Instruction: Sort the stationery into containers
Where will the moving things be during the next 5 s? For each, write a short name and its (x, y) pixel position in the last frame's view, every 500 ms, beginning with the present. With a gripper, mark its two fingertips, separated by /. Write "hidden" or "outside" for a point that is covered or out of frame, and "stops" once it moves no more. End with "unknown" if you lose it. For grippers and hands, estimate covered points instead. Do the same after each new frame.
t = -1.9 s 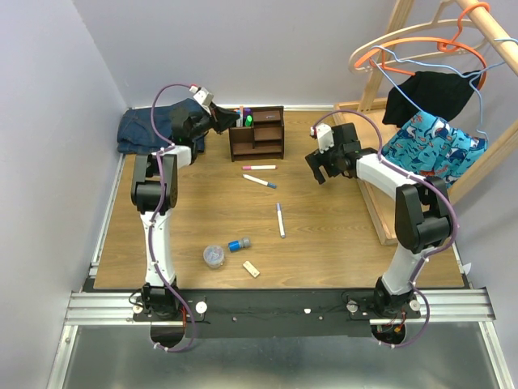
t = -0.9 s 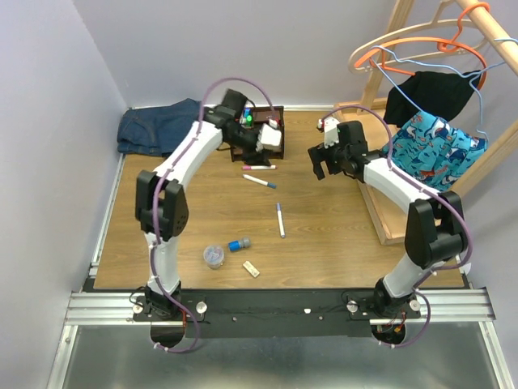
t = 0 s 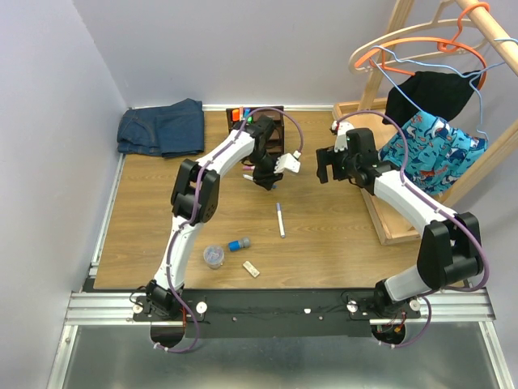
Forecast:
white marker with blue cap: (260, 181) (260, 181) (258, 185) (243, 122) (243, 101) (243, 109) (244, 118) stops
robot's left gripper: (272, 183)/(270, 190) (271, 184)/(271, 188) (270, 187)/(270, 188) (264, 106)/(264, 107) (246, 86)/(247, 86) (244, 93)/(244, 93) (241, 113)/(242, 113) (237, 97)/(241, 103) (277, 145)/(282, 152) (200, 156)/(212, 158) (181, 176)/(194, 177)
robot's right gripper: (319, 173)/(343, 166) (320, 175)/(344, 169) (322, 175)/(346, 168) (322, 172)/(345, 164) (322, 164)/(345, 155) (324, 166)/(347, 156) (320, 167)/(342, 156) (319, 168)/(342, 157) (320, 168)/(342, 161) (287, 193)/(307, 190) (271, 213)/(289, 209)

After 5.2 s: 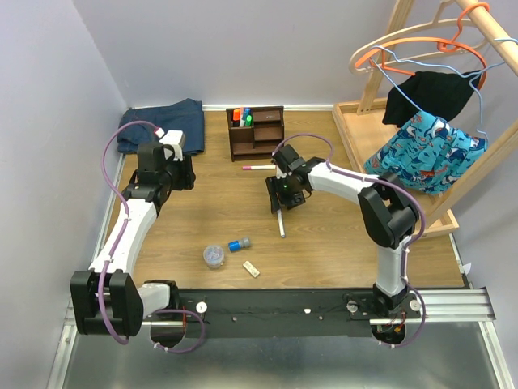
white marker with purple cap: (280, 220) (280, 219) (281, 214) (262, 156) (245, 112) (237, 107) (236, 115) (241, 121) stops
robot's left gripper: (180, 175)/(194, 176) (181, 175)/(194, 176) (181, 175)/(195, 176) (190, 155)/(203, 158) (196, 158)/(208, 162) (197, 150)/(209, 154) (207, 151)/(219, 157) (204, 154)/(216, 159) (184, 138)/(199, 143) (183, 149)/(198, 155) (185, 153)/(199, 158)
robot's right gripper: (272, 211)/(288, 208) (275, 211)/(284, 208) (275, 207)/(277, 206) (254, 132)/(256, 130) (236, 101)/(237, 100) (230, 93)/(231, 91) (229, 106)/(231, 105) (233, 121)/(235, 120) (234, 121)/(244, 104) (261, 194)/(258, 179) (251, 177)/(250, 162)

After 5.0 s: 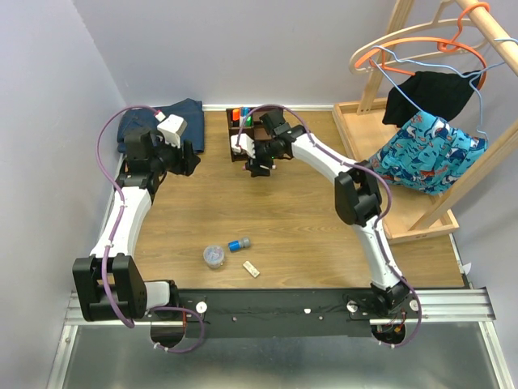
white marker with pink cap: (259, 168) (259, 168) (260, 169) (260, 172) (248, 150) (232, 102) (234, 109) (236, 115) stops
robot's left gripper: (185, 153)/(199, 158) (184, 153)/(198, 158) (184, 155)/(198, 159) (185, 155)/(199, 160) (187, 155)/(201, 159) (189, 151)/(203, 156) (194, 154)/(207, 159) (200, 156)/(213, 162) (202, 156)/(214, 163) (199, 153)/(212, 161) (210, 177)/(219, 188)
robot's right gripper: (251, 177)/(250, 162) (244, 174)/(244, 161) (246, 176)/(246, 170) (250, 182)/(250, 180) (233, 138)/(234, 136) (224, 93)/(225, 92) (226, 97)/(227, 95) (226, 104)/(228, 102) (234, 115)/(236, 114) (236, 112)/(242, 103) (251, 134)/(256, 121)

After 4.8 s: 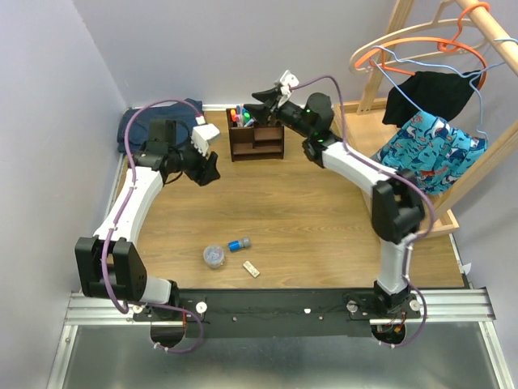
small clear jar of paper clips: (214, 257) (214, 257) (214, 257) (214, 257) (214, 257) (214, 257) (214, 257) (213, 256) (204, 241) (228, 170) (254, 130)
robot's left gripper: (210, 165)/(220, 176) (193, 179)/(205, 186) (178, 190)/(193, 201) (147, 206)/(167, 209) (143, 203)/(165, 204) (141, 205)/(163, 206) (141, 205)/(163, 206) (141, 205)/(163, 206) (141, 206)/(162, 206) (141, 202)/(162, 202) (143, 203)/(164, 202)
robot's right gripper: (243, 107)/(251, 96) (252, 182)/(254, 167) (250, 208)/(248, 188) (230, 226)/(220, 203) (225, 256)/(211, 237) (222, 263)/(208, 243) (218, 263)/(205, 244) (217, 262)/(205, 245) (210, 253)/(202, 237) (224, 183)/(223, 165) (251, 134)/(258, 118)

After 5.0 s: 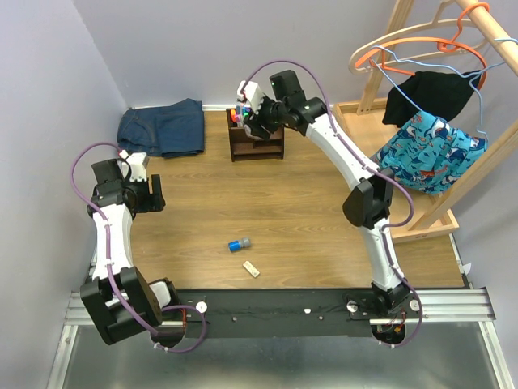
small clear jar of paper clips: (254, 130) (261, 126) (263, 126) (264, 127) (264, 127) (264, 127) (265, 128) (267, 129) (270, 130) stops
robot's right gripper: (251, 134)/(258, 117) (257, 131)/(265, 116) (259, 130)/(267, 115) (262, 131)/(270, 116) (261, 131)/(270, 116) (261, 130)/(269, 116) (260, 133)/(268, 119) (259, 132)/(268, 118) (261, 127)/(273, 111) (259, 126)/(271, 110) (274, 123)/(275, 122)

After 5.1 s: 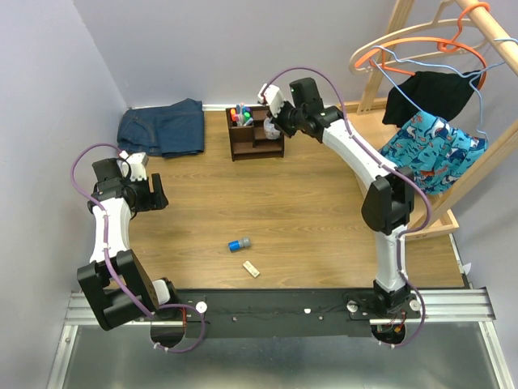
robot's left gripper: (147, 203)/(167, 201) (147, 203)/(167, 201) (147, 203)/(167, 201) (147, 203)/(167, 202) (147, 204)/(167, 202) (145, 200)/(166, 199) (139, 192)/(161, 193) (117, 200)/(142, 200) (119, 203)/(143, 204) stops
robot's right gripper: (276, 127)/(276, 127) (279, 134)/(279, 134) (277, 128)/(277, 128) (275, 129)/(276, 128) (274, 127)/(274, 127) (289, 155)/(298, 141) (252, 219)/(251, 203) (228, 253)/(222, 239) (231, 255)/(225, 241) stops

